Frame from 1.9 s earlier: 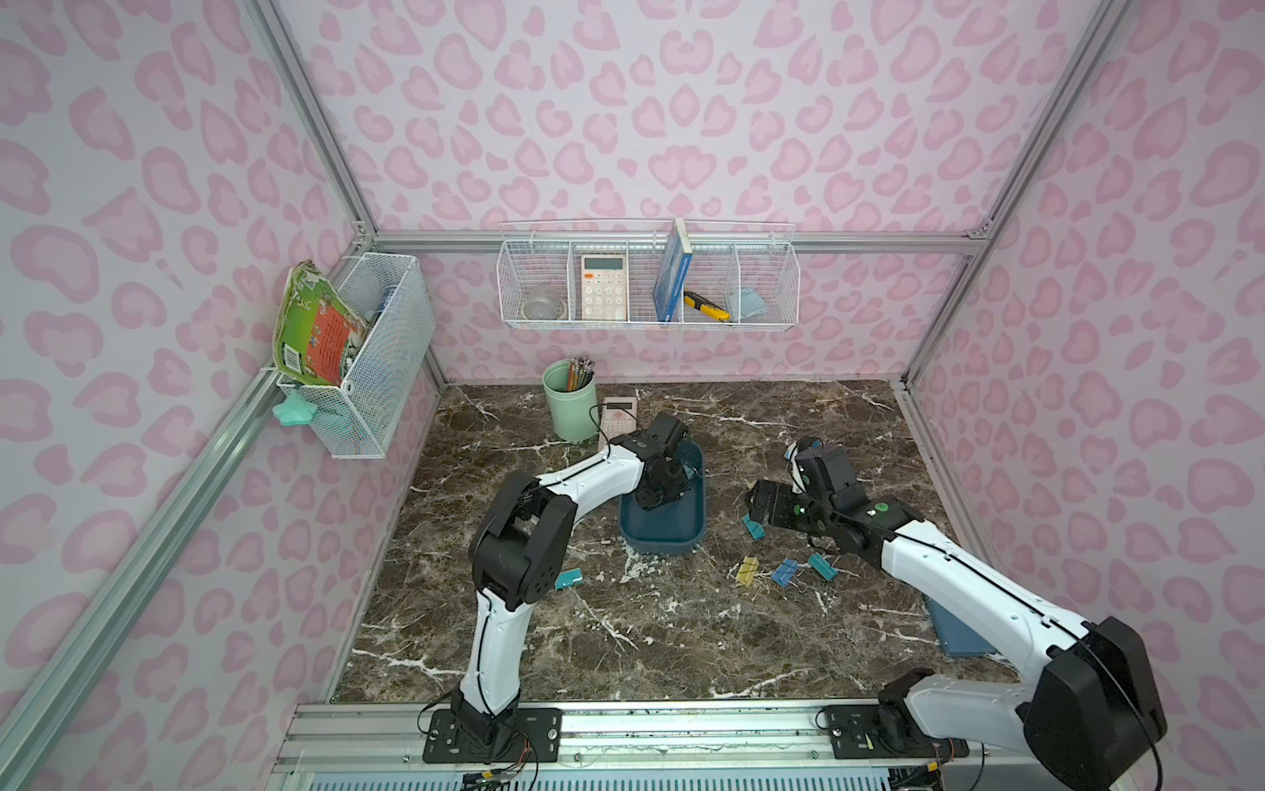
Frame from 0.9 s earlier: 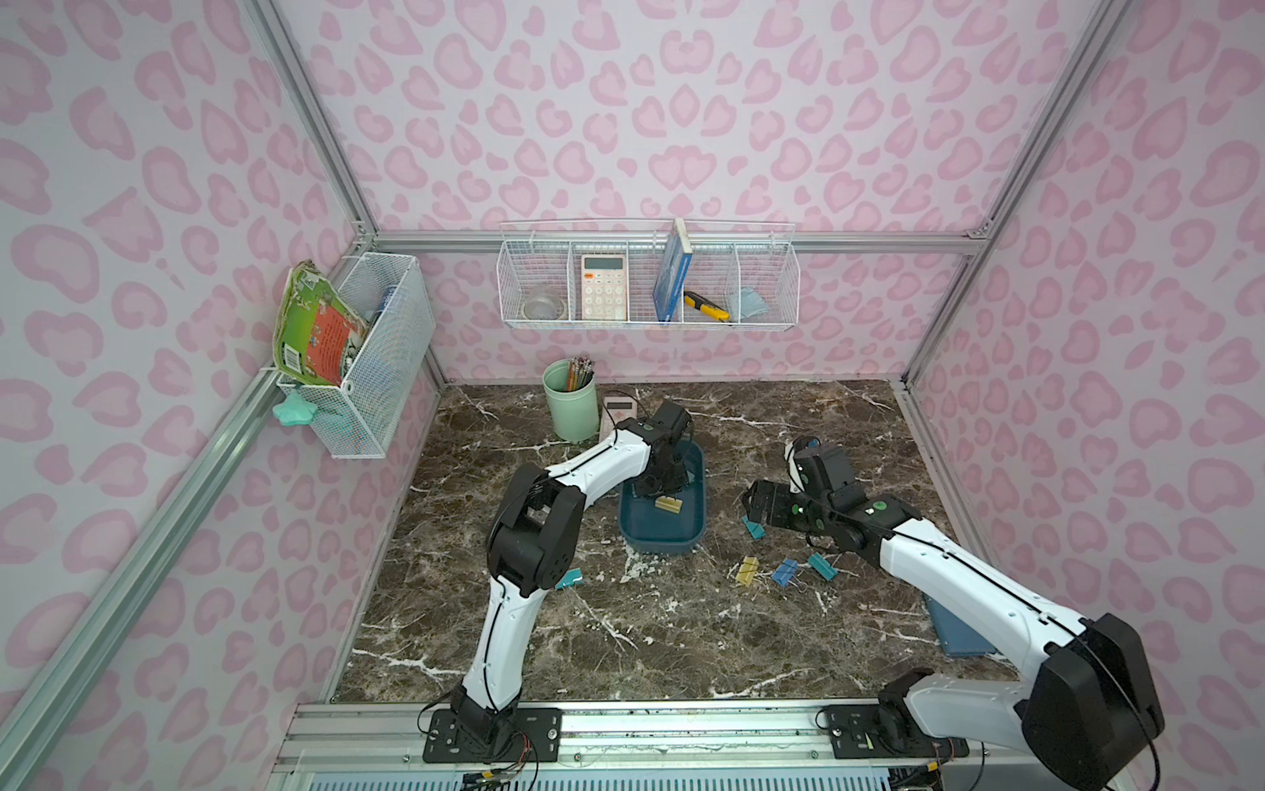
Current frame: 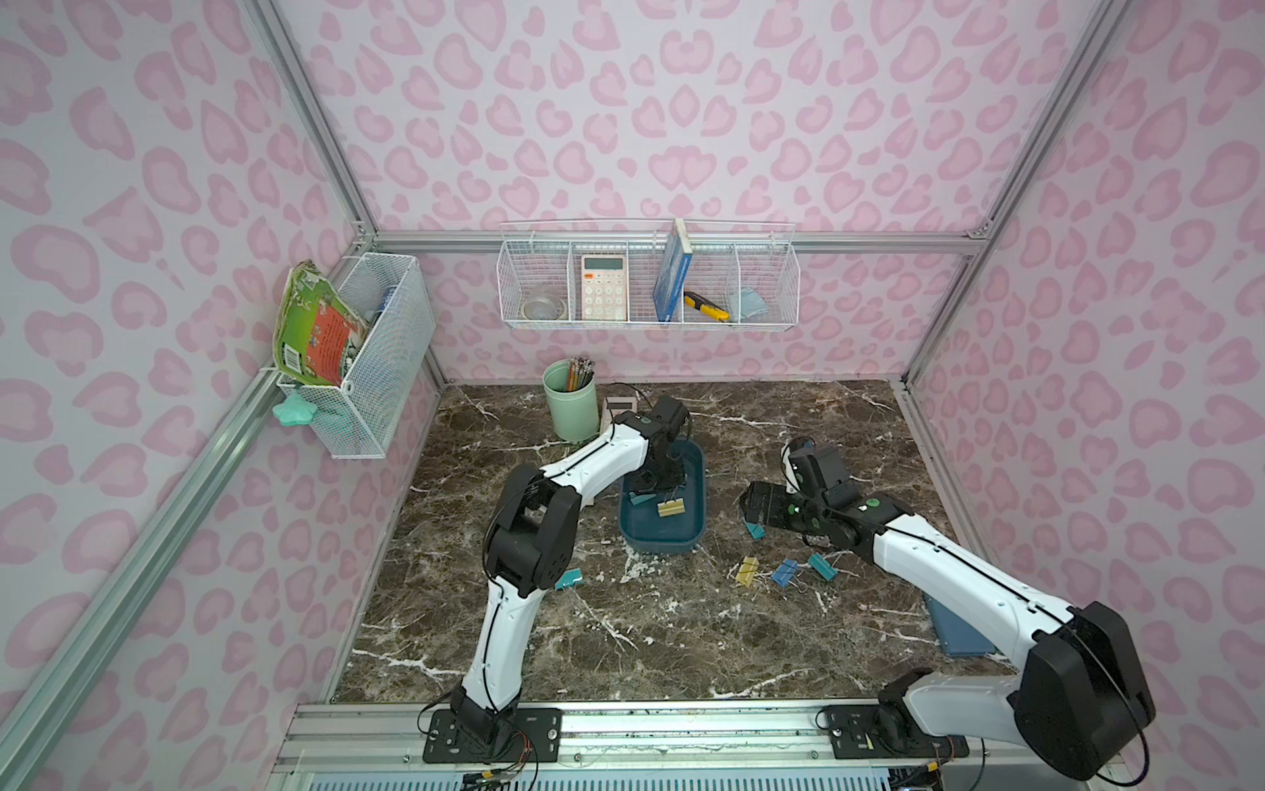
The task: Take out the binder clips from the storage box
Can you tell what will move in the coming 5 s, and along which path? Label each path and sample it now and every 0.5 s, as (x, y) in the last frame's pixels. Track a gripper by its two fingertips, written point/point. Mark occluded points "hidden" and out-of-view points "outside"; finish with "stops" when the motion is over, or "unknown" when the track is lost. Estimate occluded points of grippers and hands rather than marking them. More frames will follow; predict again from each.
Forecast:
yellow binder clip: (670, 508) (642, 504) (557, 510) (537, 502) stops
teal binder clip: (640, 494) (640, 494) (640, 494) (640, 494) (640, 494) (640, 494) (648, 498) (655, 490) (703, 494) (706, 501) (680, 498)
robot's left gripper: (665, 489)/(667, 489) (633, 486)/(634, 485) (541, 499)/(543, 498) (524, 486)/(525, 486) (516, 497)/(533, 485) (515, 494)/(537, 475) (513, 496)/(536, 476) (512, 495)/(535, 475) (522, 490)/(545, 469) (538, 488)/(561, 468) (565, 505)/(580, 488)
robot's right gripper: (742, 500)/(787, 509) (716, 490)/(761, 495) (670, 483)/(715, 482) (653, 481)/(697, 478) (650, 478)/(671, 476) (637, 471)/(645, 469) (637, 484)/(642, 483) (637, 470)/(639, 470) (685, 467)/(687, 467) (716, 476)/(717, 476) (653, 466)/(654, 466)

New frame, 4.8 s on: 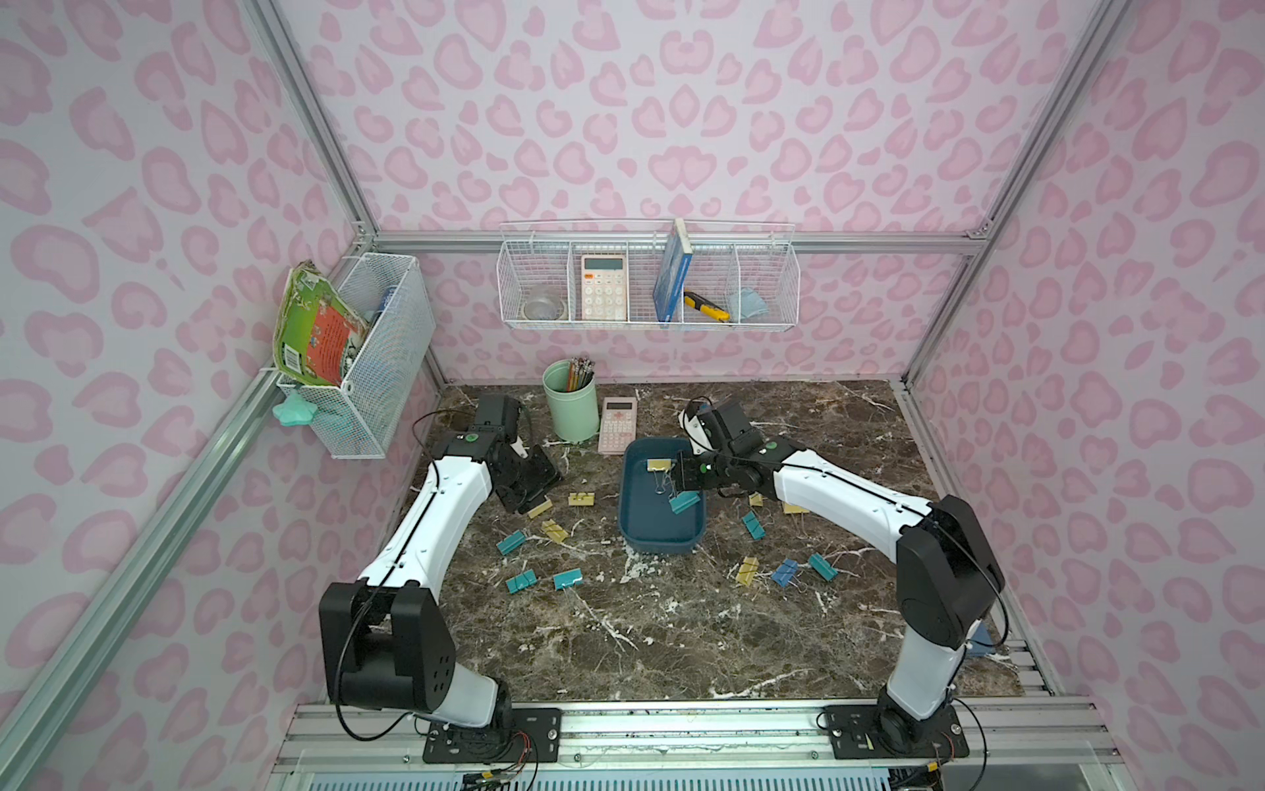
teal binder clip: (684, 500) (675, 495) (667, 489) (670, 485) (671, 484) (689, 490) (724, 496) (818, 513) (841, 527) (842, 535) hidden
robot's left gripper: (546, 498)/(565, 481) (597, 490)/(607, 472) (632, 466)/(637, 452) (642, 471)/(646, 458) (650, 466)/(651, 463) (653, 460)/(653, 459) (638, 460)/(643, 449) (589, 481)/(613, 445) (575, 489)/(606, 451) (555, 497)/(590, 459) (533, 513)/(572, 476)
robot's right gripper: (672, 473)/(673, 473) (647, 461)/(648, 461) (651, 461)/(652, 461) (656, 457)/(657, 457) (657, 458)/(658, 458) (656, 461)/(657, 461) (715, 466)/(716, 466) (826, 484)/(827, 485) (839, 506)/(851, 513) (766, 461)/(785, 465) (673, 453)/(685, 451)

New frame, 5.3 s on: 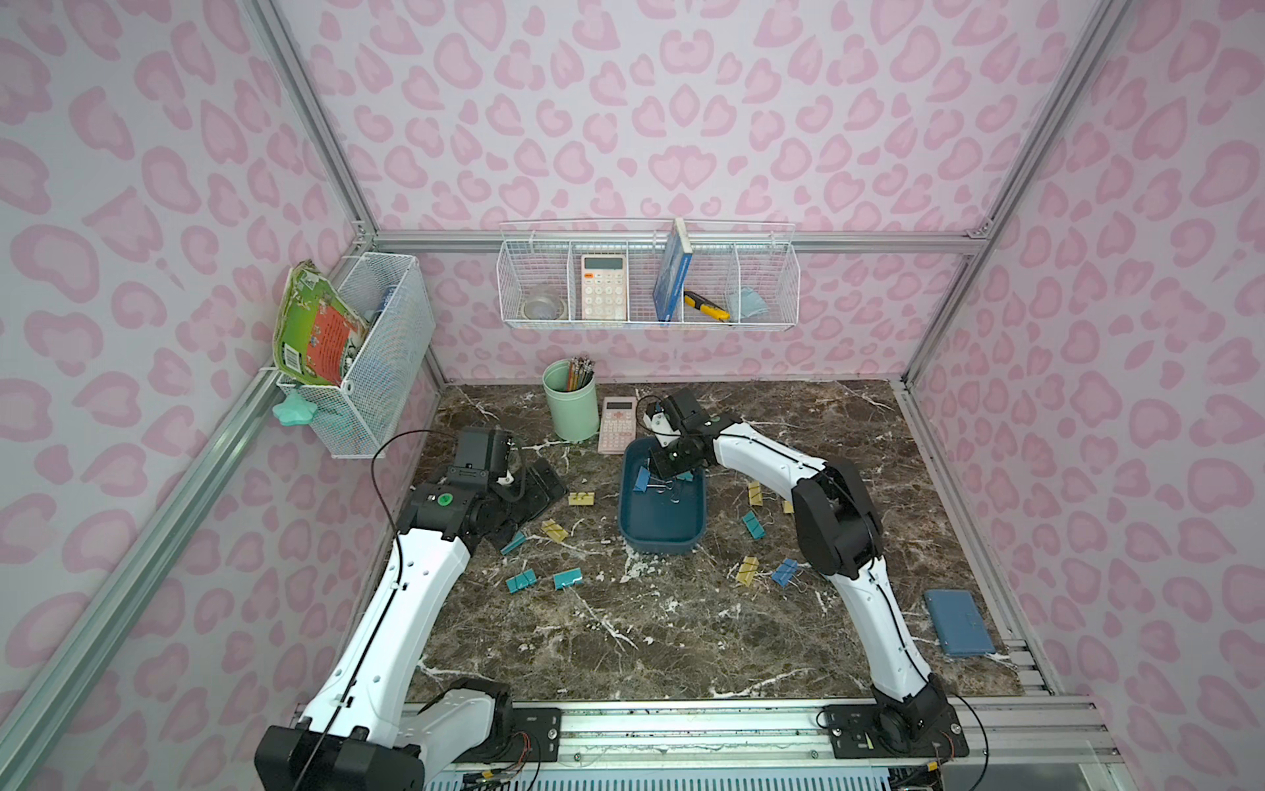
blue binder clip: (642, 479) (640, 481) (645, 485) (650, 488) (649, 490) (643, 487) hidden hidden hidden (830, 469) (832, 467)
robot's left gripper: (522, 521)/(564, 484) (519, 524)/(562, 487) (523, 522)/(565, 486) (538, 513)/(578, 477) (532, 517)/(572, 481) (530, 518)/(571, 482) (540, 515)/(581, 480) (567, 506)/(608, 476) (567, 513)/(609, 482) (598, 496)/(630, 479) (636, 472)/(647, 469)
robot's right gripper: (651, 468)/(663, 464) (651, 484)/(656, 482) (660, 479)/(661, 478) (670, 489)/(674, 487) (656, 487)/(663, 484) (657, 490)/(658, 490) (675, 474)/(676, 474) (786, 490)/(787, 490) (834, 481)/(835, 482) (827, 457)/(846, 465) (774, 447)/(819, 458)

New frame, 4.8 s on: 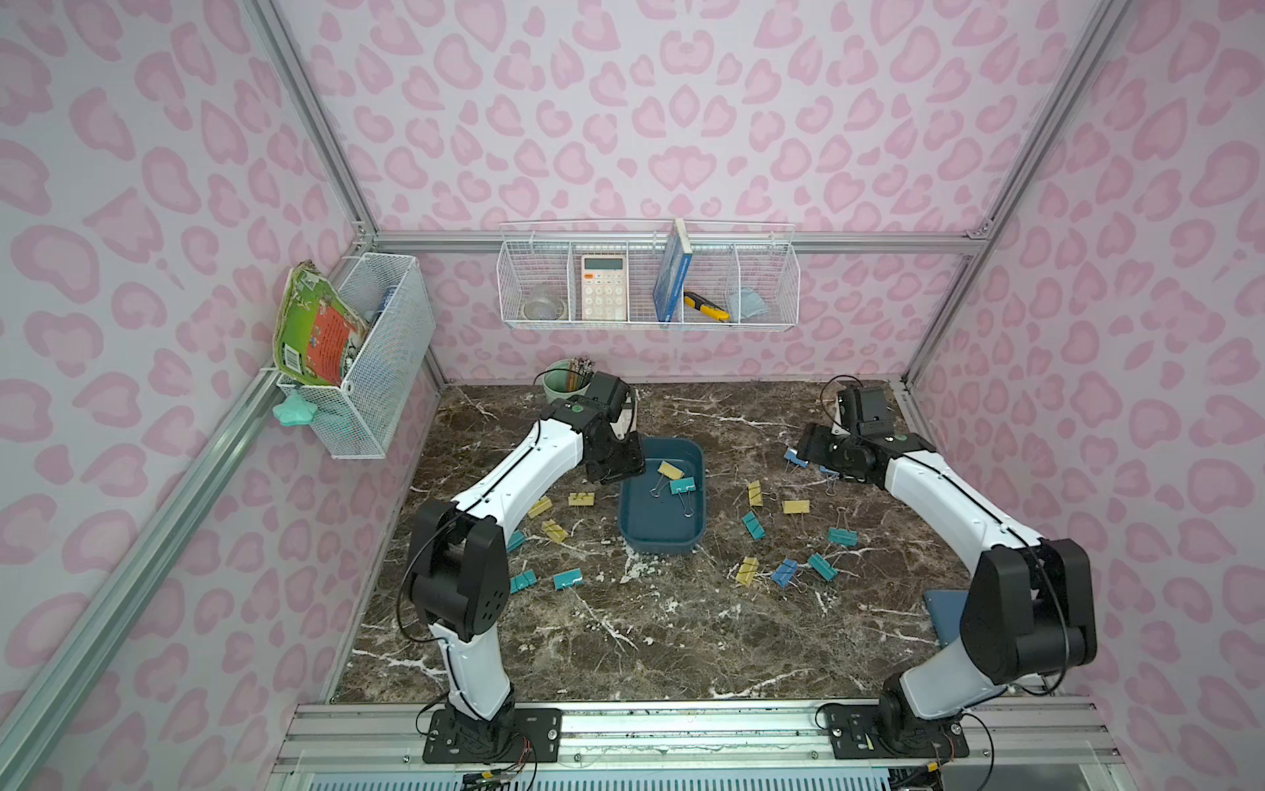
robot's left gripper: (628, 476)/(645, 470) (644, 474)/(655, 473) (657, 482)/(666, 483) (660, 484)/(668, 486) (656, 477)/(666, 479) (653, 481)/(663, 482) (659, 480)/(661, 480) (650, 458)/(651, 458) (591, 515)/(593, 514) (597, 545)/(598, 544) (576, 542)/(598, 536)
robot's right gripper: (799, 443)/(835, 455) (759, 461)/(803, 471) (757, 468)/(801, 479) (759, 470)/(803, 481) (759, 472)/(804, 483) (759, 472)/(803, 483) (756, 470)/(800, 480) (735, 469)/(779, 476) (693, 469)/(737, 468) (683, 473)/(726, 470) (658, 485)/(697, 478)

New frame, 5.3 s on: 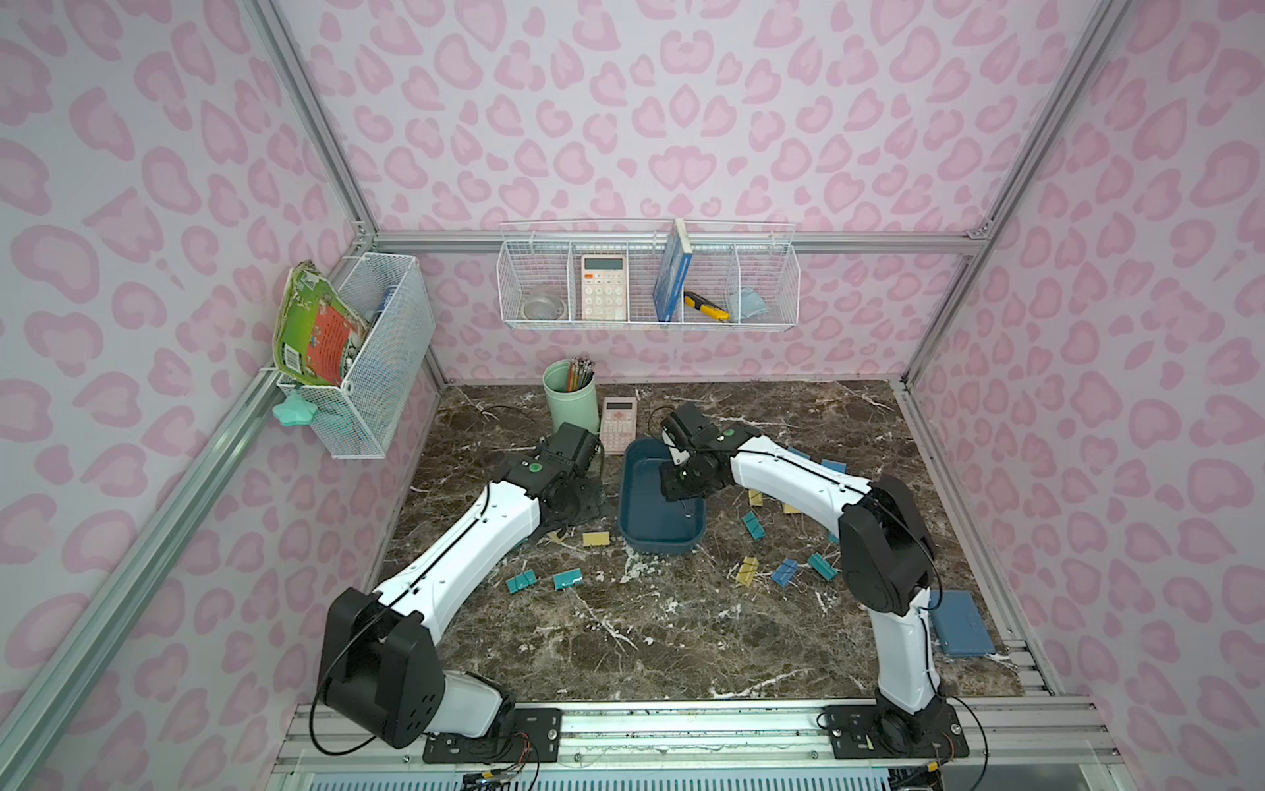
robot's left gripper: (548, 522)/(596, 506) (526, 508)/(580, 489) (520, 510)/(574, 491) (514, 504)/(570, 483) (456, 521)/(512, 485) (451, 545)/(506, 506) (460, 547)/(515, 509) (469, 521)/(523, 492) (445, 518)/(494, 492) (455, 507)/(503, 478) (452, 514)/(500, 482)
robot's right gripper: (663, 491)/(684, 487) (670, 500)/(683, 498) (675, 501)/(676, 501) (659, 485)/(661, 484) (608, 555)/(609, 554) (623, 601)/(624, 600) (619, 576)/(640, 554) (726, 470)/(779, 460) (817, 473)/(872, 479) (713, 485)/(743, 480) (693, 500)/(703, 499)

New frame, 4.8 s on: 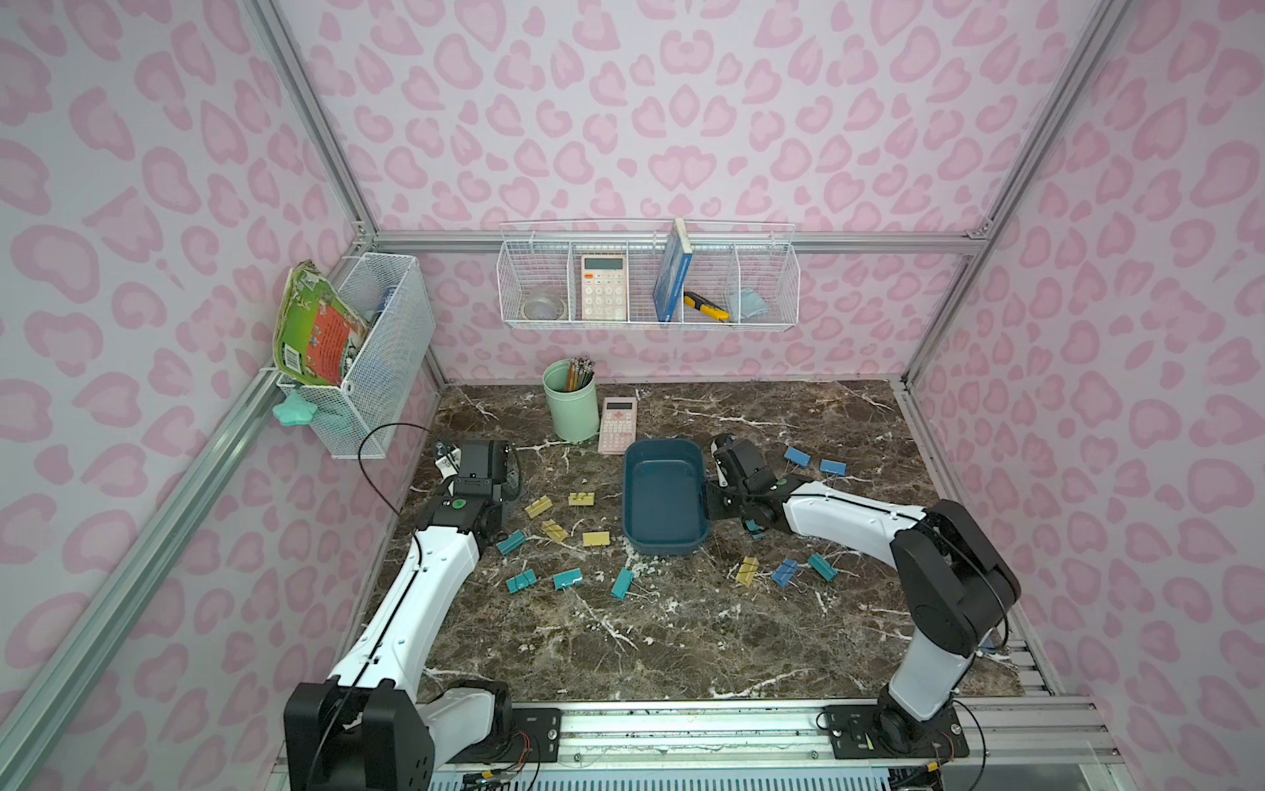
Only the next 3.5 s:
dark teal storage box: (666, 496) (658, 500) (670, 534) (685, 501) (670, 502) stops
robot's right gripper: (699, 498)/(724, 495) (696, 493)/(699, 493) (708, 513)/(710, 513) (717, 494)/(720, 494) (701, 500)/(714, 501) (749, 462)/(800, 467) (857, 495)/(913, 510) (847, 496)/(900, 502)

